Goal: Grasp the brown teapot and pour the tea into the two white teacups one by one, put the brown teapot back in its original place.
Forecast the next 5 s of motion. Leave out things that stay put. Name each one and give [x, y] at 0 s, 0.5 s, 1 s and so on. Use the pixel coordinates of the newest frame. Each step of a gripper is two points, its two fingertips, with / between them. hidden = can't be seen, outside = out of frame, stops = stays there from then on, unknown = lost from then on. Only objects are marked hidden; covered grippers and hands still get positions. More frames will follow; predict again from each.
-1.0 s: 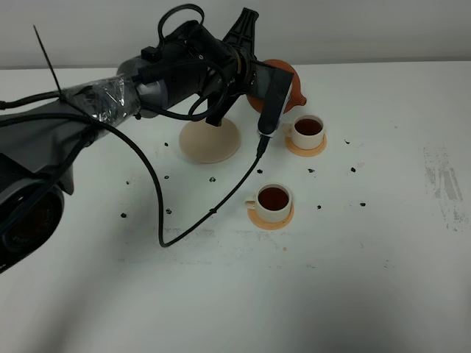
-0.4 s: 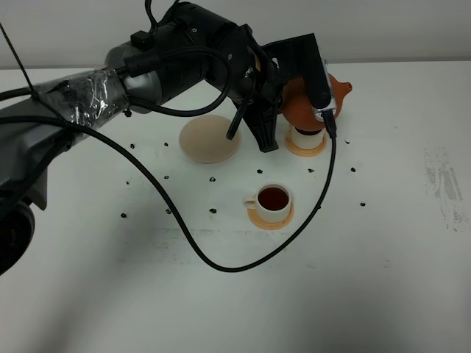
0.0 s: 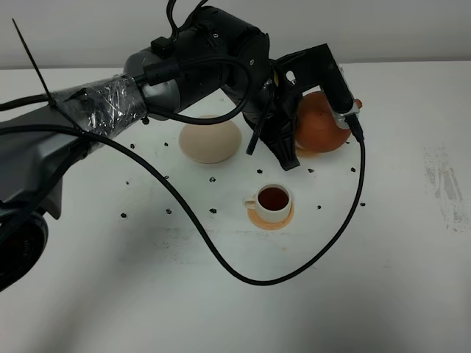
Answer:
brown teapot: [322, 122] [324, 133] [327, 145] [329, 153] [331, 149] [316, 133] [256, 108] [198, 115] [200, 127] [206, 132] [203, 132]
black robot gripper: [294, 141]/[288, 134] [299, 153]/[293, 146] [304, 165]/[297, 159] [308, 174]/[301, 168] [309, 170]/[302, 164] [292, 155]/[286, 149] [232, 131]/[226, 124] [175, 137]/[169, 131] [178, 149]/[171, 143] [184, 153]/[178, 147] [186, 150]/[174, 142]

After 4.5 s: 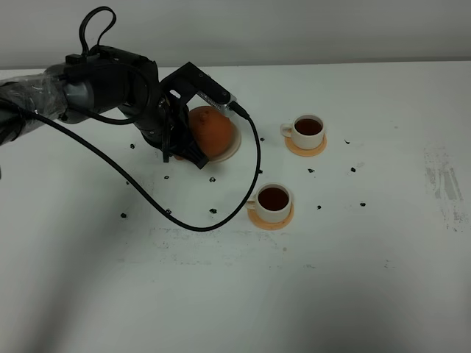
black robot gripper: [185, 153]/[178, 147] [186, 150]/[174, 141] [188, 146]/[170, 135] [146, 139]/[136, 116] [58, 134]/[41, 126] outside outside outside outside outside outside

